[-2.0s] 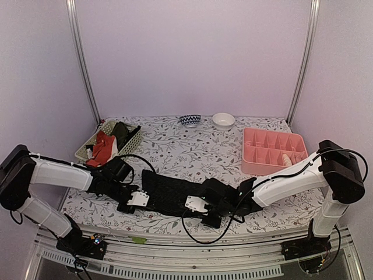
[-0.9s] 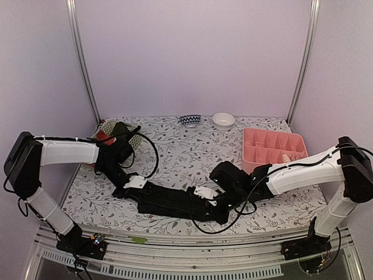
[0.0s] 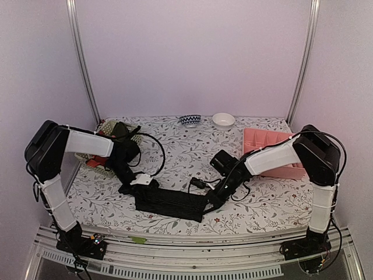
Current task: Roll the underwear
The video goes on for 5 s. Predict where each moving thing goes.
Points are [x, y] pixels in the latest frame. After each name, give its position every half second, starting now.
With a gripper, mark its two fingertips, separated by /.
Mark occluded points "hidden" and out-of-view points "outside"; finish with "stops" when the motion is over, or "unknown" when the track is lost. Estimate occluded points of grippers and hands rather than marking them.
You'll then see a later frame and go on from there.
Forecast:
black pinstriped underwear: [171, 204] [167, 211] [165, 207] [163, 203] [162, 202] [162, 201] [162, 200] stops
robot's left gripper: [145, 201]/[145, 201] [140, 197]/[140, 198] [141, 194]/[141, 194] [141, 190]/[141, 190] [140, 187]/[140, 187] [139, 185]/[139, 186] [140, 187]/[140, 188] [139, 187]/[139, 187] [136, 172]/[134, 179] [133, 170]/[132, 177] [133, 206]/[132, 211]
robot's right gripper: [201, 214]/[202, 214] [199, 218]/[199, 217] [200, 210]/[200, 210] [197, 203]/[198, 203] [197, 205]/[197, 205] [196, 205]/[197, 205] [191, 194]/[191, 194] [196, 200]/[197, 200] [194, 195]/[201, 196] [199, 180]/[207, 180] [195, 188]/[197, 188]

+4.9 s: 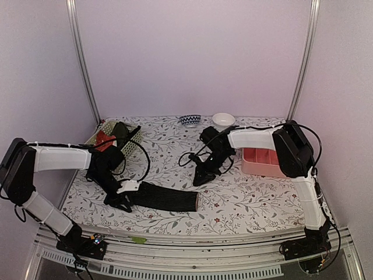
black pinstriped underwear: [163, 197] [170, 194] [170, 192] [170, 192] [170, 192] [170, 192] [170, 192] [170, 192] [178, 189] [181, 187] [181, 187]
robot's left gripper: [133, 206]/[131, 212] [148, 188]/[147, 193] [153, 173]/[152, 179] [155, 198]/[153, 203] [163, 212]/[162, 216] [172, 214]/[171, 218] [170, 179]/[166, 198] [151, 166]/[152, 180] [150, 162]/[153, 172] [158, 177]/[157, 192] [170, 203]/[165, 218]
robot's right gripper: [194, 185]/[196, 185] [197, 205]/[198, 205] [185, 215]/[187, 215] [181, 206]/[183, 207] [181, 211]/[182, 212] [181, 214]/[183, 214] [184, 192]/[192, 194] [159, 179]/[165, 181] [174, 181]/[178, 183] [172, 173]/[177, 176] [177, 207]/[178, 208]

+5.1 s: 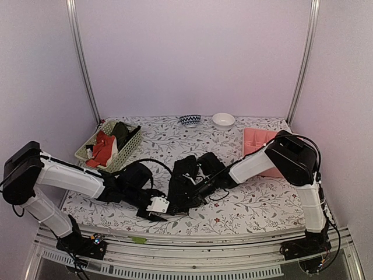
robot's left gripper: [171, 206]/[166, 220] [173, 203]/[168, 217] [177, 205]/[175, 210] [175, 213]/[174, 216] [176, 213]/[175, 214] [179, 210]/[178, 211] [178, 210]/[178, 210] [178, 210]/[178, 210] [176, 205]/[175, 205] [142, 134]/[140, 144] [143, 133]/[143, 153]
robot's right gripper: [177, 207]/[178, 208] [172, 197]/[174, 198] [177, 204]/[178, 204] [186, 188]/[194, 190] [212, 141]/[228, 140] [217, 160]/[229, 157] [182, 216]/[188, 202] [179, 219]/[183, 205] [181, 213]/[181, 211] [181, 216]/[181, 214] [182, 213]/[183, 212]

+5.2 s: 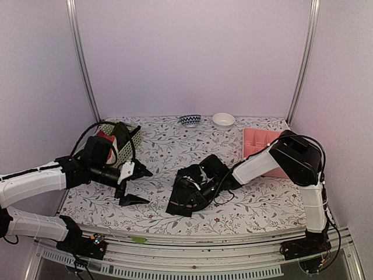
robot's left gripper: [153, 176]/[149, 202] [174, 205]/[168, 223] [176, 207]/[174, 213] [177, 204]/[176, 206] [176, 206]/[176, 207] [176, 206]/[175, 207] [176, 206]/[176, 206] [176, 191]/[172, 197] [152, 166]/[152, 178] [167, 197]/[163, 213] [179, 200]/[176, 212]
robot's right gripper: [182, 213]/[182, 212] [182, 212]/[182, 212] [182, 211]/[182, 211] [197, 184]/[201, 181] [210, 197]/[218, 189] [180, 213]/[186, 201] [181, 212]/[184, 203] [181, 210]/[181, 208] stops

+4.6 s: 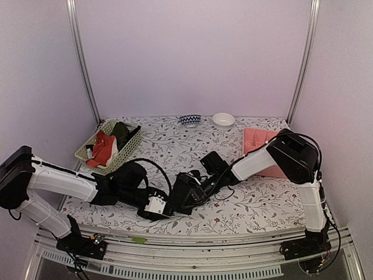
robot's left gripper: [173, 202]/[169, 217] [178, 203]/[177, 208] [176, 205]/[174, 208] [178, 201]/[177, 203] [179, 203]/[178, 204] [179, 203]/[178, 204] [162, 172]/[159, 181] [166, 195]/[162, 211] [179, 199]/[176, 212] [177, 204]/[176, 207] [178, 201]/[177, 202]
robot's right gripper: [182, 208]/[183, 208] [182, 207]/[183, 208] [198, 177]/[202, 176] [203, 199]/[208, 192] [180, 208]/[185, 197] [182, 207]/[182, 205] [183, 208]/[184, 207] [184, 207]/[184, 207] [184, 207]/[184, 207] [184, 202]/[185, 203] [199, 191]/[205, 188]

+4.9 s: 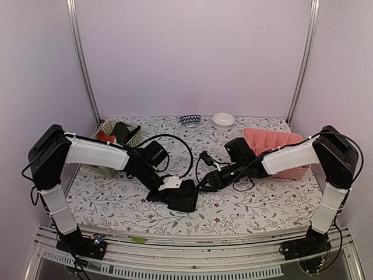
black pinstriped underwear: [183, 197] [184, 195] [184, 195] [184, 195] [186, 195] [186, 195] [186, 195] [183, 200] [181, 203] stops
robot's left gripper: [177, 202]/[176, 205] [179, 200]/[178, 201] [179, 200]/[179, 200] [173, 190]/[171, 194] [165, 177]/[164, 190] [182, 191]/[178, 206] [184, 194]/[183, 197] [177, 202]/[177, 205] [180, 203]/[179, 204] [181, 202]/[180, 202] [178, 195]/[176, 199]
robot's right gripper: [196, 190]/[201, 188] [191, 208]/[197, 197] [182, 207]/[184, 198] [183, 203]/[183, 202] [187, 196]/[188, 196] [187, 195]/[187, 195] [188, 191]/[189, 191] [202, 176]/[207, 174] [199, 204]/[205, 193] [183, 213]/[189, 197] [184, 207]/[185, 205]

